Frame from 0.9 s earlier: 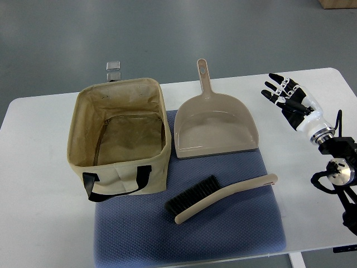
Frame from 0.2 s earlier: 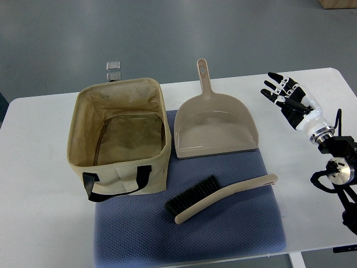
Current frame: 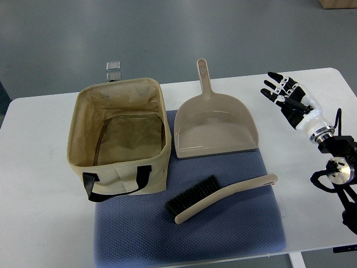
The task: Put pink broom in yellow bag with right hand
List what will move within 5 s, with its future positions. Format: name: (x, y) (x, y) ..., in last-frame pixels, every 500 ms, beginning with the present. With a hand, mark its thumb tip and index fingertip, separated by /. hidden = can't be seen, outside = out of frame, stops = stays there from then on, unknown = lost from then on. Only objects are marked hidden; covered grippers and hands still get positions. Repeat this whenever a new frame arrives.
pink hand broom with black bristles: (216, 196) (216, 196) (216, 196) (216, 196) (216, 196) (216, 196) (221, 185) (231, 158) (242, 132) (249, 66) (167, 86)
black and white robot hand: (277, 103)/(268, 73) (278, 101)/(269, 71) (272, 111)/(258, 78) (242, 155)/(230, 130) (237, 170)/(219, 148) (243, 186)/(223, 169) (251, 182)/(232, 169) (263, 150)/(248, 140) (274, 118)/(263, 110) (284, 52)/(273, 43) (201, 63)/(188, 57)

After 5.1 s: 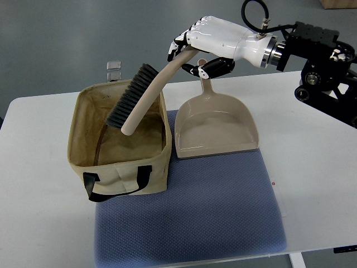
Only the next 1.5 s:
pink hand broom with black bristles: (150, 91) (140, 124) (137, 127) (137, 127)
black and white robot hand: (182, 66)/(169, 60) (199, 74)/(182, 51) (263, 57)/(258, 21) (298, 75)/(291, 40)

